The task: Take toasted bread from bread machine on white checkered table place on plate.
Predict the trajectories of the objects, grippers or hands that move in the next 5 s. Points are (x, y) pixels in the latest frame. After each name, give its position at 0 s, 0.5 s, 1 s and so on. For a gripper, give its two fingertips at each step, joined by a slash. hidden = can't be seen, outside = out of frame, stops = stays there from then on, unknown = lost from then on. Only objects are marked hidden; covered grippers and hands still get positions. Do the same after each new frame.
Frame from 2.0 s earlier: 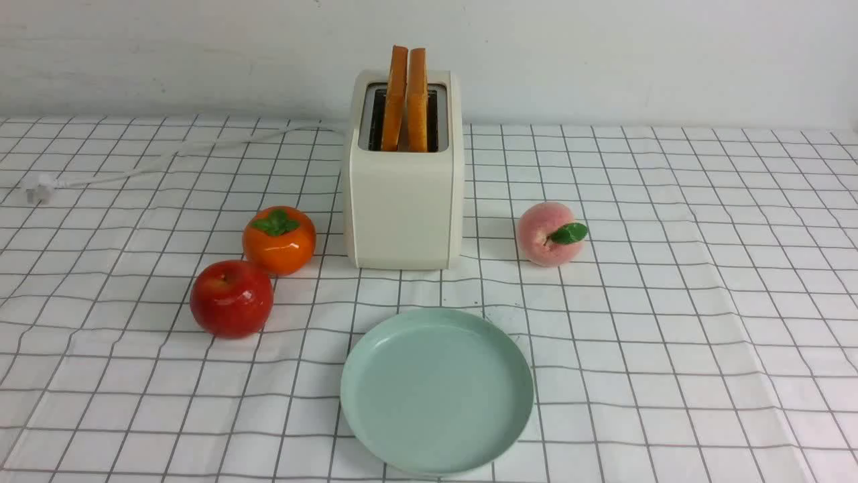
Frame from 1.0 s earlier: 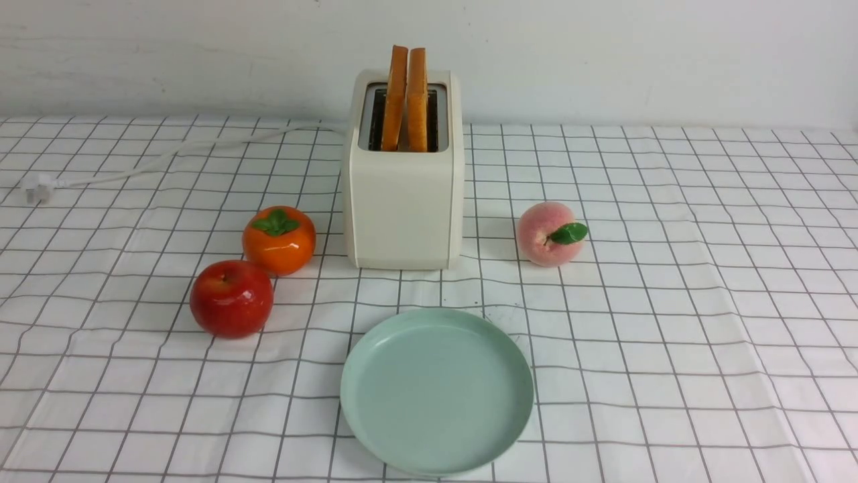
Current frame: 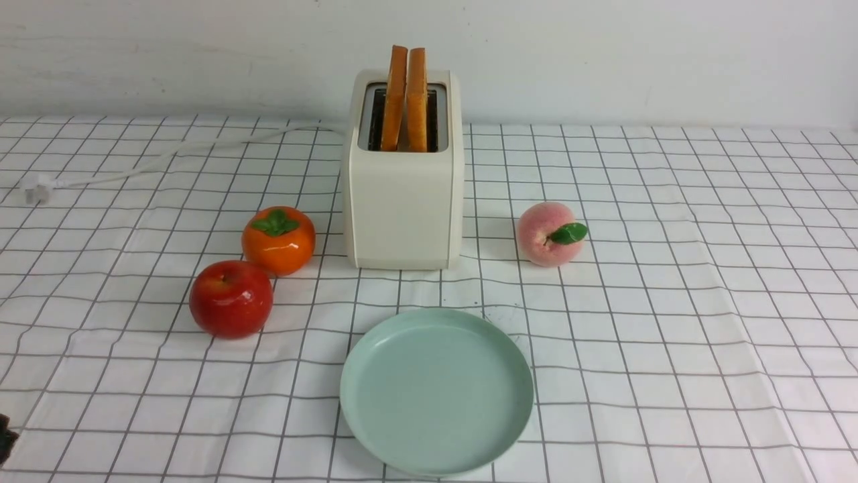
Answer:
toasted bread slice: (394, 107) (394, 107) (394, 107) (394, 107) (394, 107) (390, 105) (383, 102) (376, 89) (357, 62) (453, 328) (473, 388)
robot's left gripper: outside (78, 401)/(78, 401) (342, 144)/(342, 144) (371, 117)/(401, 121) (376, 108)/(408, 113) (371, 89)/(402, 95) (377, 84)/(384, 85) (363, 46)/(370, 47) outside (425, 320)/(432, 320) (422, 323)/(428, 323)

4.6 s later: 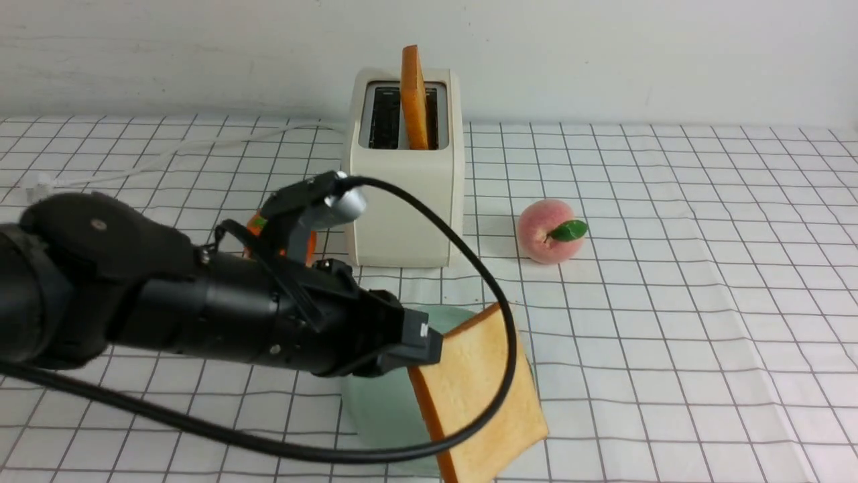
toasted bread slice: (479, 396) (472, 386) (463, 382) (452, 388) (445, 392) stops
toasted bread slice: (414, 103) (414, 103) (414, 103) (414, 103) (414, 103) (414, 103) (414, 103) (414, 103) (414, 103) (419, 91) (426, 70)
robot's left gripper: (428, 346)/(435, 346) (420, 323)/(426, 323) (404, 341)/(431, 343) (344, 188)/(396, 196) (253, 189)/(253, 189) (181, 215)/(181, 215) (233, 245)/(233, 245) (233, 260)/(233, 260) (235, 262)/(235, 262) stops
robot's right gripper: outside outside outside outside outside outside outside (596, 160)/(598, 160) (390, 80)/(430, 73) (393, 94)/(434, 87) (410, 74)/(421, 72)

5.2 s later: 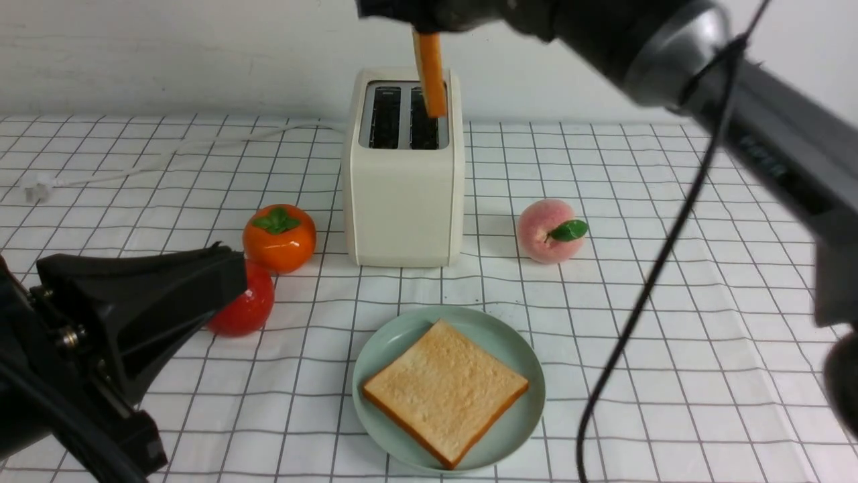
toasted bread slice: (429, 62) (431, 159) (433, 256) (433, 337) (426, 354) (418, 370) (432, 384) stops
robot's left gripper: (239, 267)/(239, 267) (241, 269)/(241, 269) (246, 275)/(246, 275) (251, 282)/(251, 282) (251, 282)/(252, 283) (251, 282)/(252, 283) (251, 282)/(252, 283) (244, 272)/(246, 274) (132, 264)/(134, 265) (113, 424)/(115, 426) (136, 456)/(140, 458)
robot's right gripper: (420, 3)/(432, 2) outside (638, 295)/(650, 293) (473, 300)/(480, 302) (456, 319)/(462, 320) (458, 333)/(465, 334) (482, 323)/(517, 321) (576, 299)/(597, 298) outside outside outside

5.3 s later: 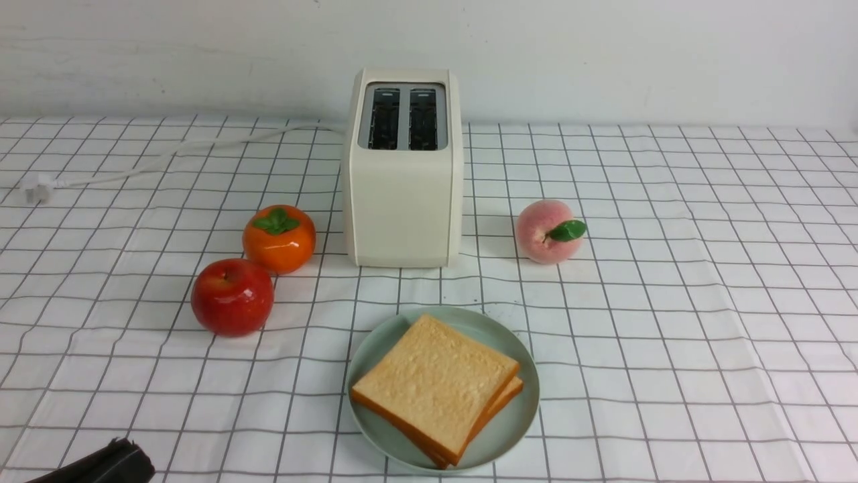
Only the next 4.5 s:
robot's left gripper: (136, 456)/(141, 459) (136, 455)/(141, 459) (136, 455)/(141, 459) (136, 455)/(141, 459) (88, 419)/(92, 420) outside outside outside stops

